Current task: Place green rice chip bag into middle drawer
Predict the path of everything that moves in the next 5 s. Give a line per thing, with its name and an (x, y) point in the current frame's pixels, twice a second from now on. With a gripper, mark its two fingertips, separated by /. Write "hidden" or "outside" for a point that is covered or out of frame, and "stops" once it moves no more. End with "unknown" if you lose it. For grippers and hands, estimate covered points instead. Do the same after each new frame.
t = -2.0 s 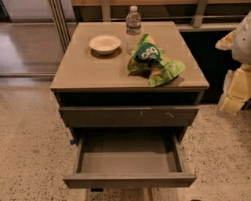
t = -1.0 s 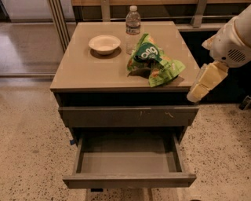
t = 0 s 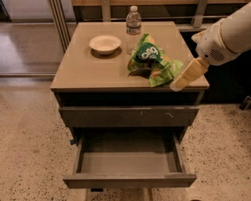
robot gripper: (173, 88)/(192, 38) (164, 83)/(186, 34) (155, 79)/(180, 31) (146, 75)/(172, 30) (137, 74)/(161, 31) (136, 77)/(158, 37) (136, 75)/(155, 41) (137, 68)/(147, 49) (138, 66)/(146, 51) (139, 64)/(145, 51) (138, 63)/(144, 49)

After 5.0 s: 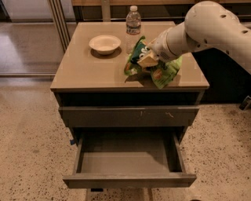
green rice chip bag: (153, 63) (151, 62) (150, 64) (150, 70) (149, 84) (150, 113) (150, 141) (150, 143) (151, 148) (149, 150) (147, 150)
robot gripper: (138, 63)/(144, 49) (138, 61)/(142, 46) (137, 63)/(141, 47) (137, 70)/(140, 53) (135, 85)/(138, 66) (137, 115)/(139, 96) (141, 142)/(141, 125) (142, 143)/(142, 127) (144, 149)/(144, 134) (142, 151)/(142, 137) (140, 152)/(140, 138)

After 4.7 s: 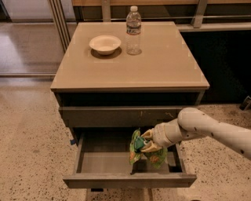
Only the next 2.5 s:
green rice chip bag: (147, 149) (146, 151) (145, 153) (144, 154) (143, 154) (142, 153)
robot gripper: (141, 150)/(140, 137) (140, 152)/(140, 139) (139, 154)/(139, 141) (138, 155)/(139, 143) (138, 155)/(138, 143) (138, 158)/(138, 138)

